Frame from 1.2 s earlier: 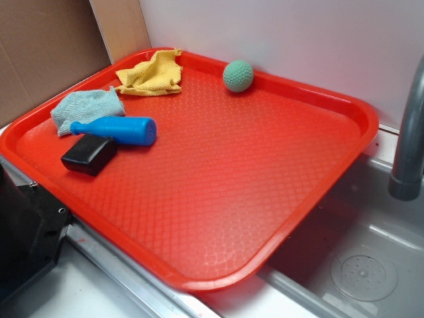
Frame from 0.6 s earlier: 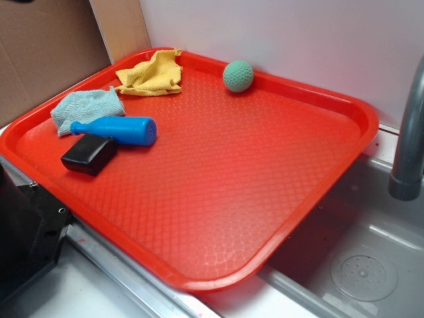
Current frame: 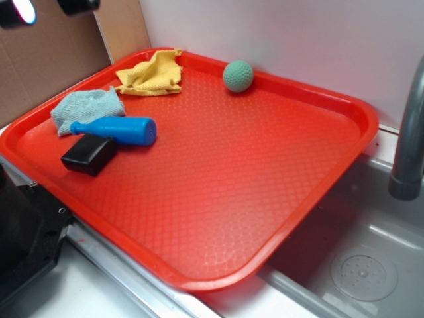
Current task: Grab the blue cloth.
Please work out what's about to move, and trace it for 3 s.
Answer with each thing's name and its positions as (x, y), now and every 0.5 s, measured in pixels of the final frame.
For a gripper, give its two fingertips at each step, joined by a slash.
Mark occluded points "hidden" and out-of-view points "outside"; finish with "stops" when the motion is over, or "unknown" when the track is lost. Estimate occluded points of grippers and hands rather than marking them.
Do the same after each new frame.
light blue cloth: (87, 111) (87, 111) (87, 111) (91, 109) (95, 106) (104, 78) (115, 39)
robot's right gripper: (31, 27)/(82, 16) (50, 78)/(94, 64) (71, 112)/(111, 102) (89, 113)/(113, 108) (98, 111)/(110, 109) (108, 80)/(120, 79) (124, 41)/(137, 40)

